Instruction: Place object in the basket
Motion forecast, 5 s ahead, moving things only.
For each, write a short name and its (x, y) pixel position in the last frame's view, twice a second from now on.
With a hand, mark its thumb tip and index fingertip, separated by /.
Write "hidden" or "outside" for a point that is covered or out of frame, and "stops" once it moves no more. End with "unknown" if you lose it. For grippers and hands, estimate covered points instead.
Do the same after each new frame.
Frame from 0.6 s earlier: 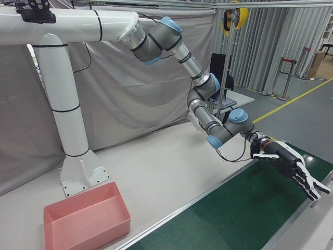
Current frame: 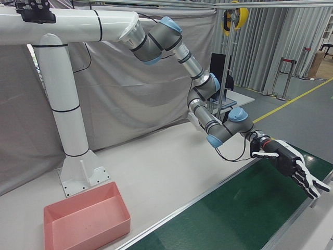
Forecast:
five-fingered robot hand: (253, 154)/(329, 190) (253, 154)/(329, 190) (252, 154)/(328, 190) (252, 156)/(327, 193) (251, 158)/(326, 196) (251, 157)/(326, 195) (251, 157)/(326, 195) (251, 157)/(327, 194) (247, 162)/(322, 203) (242, 168)/(317, 212) (231, 175)/(301, 224)

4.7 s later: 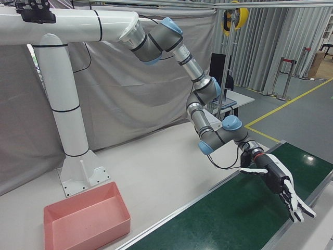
orange drink bottle with yellow cap: hidden hidden hidden (182, 247) (194, 238) (201, 229) (206, 220) (176, 216) (130, 213) (90, 206) (73, 200)
five-fingered robot hand: (240, 170)/(315, 216) (226, 178)/(293, 228) (212, 187)/(272, 240) (199, 194)/(251, 249) (187, 199)/(233, 249) (186, 206)/(220, 245) (188, 214)/(209, 238) (163, 210)/(171, 233) (124, 200)/(121, 229) (89, 190)/(76, 219) (73, 178)/(53, 207)

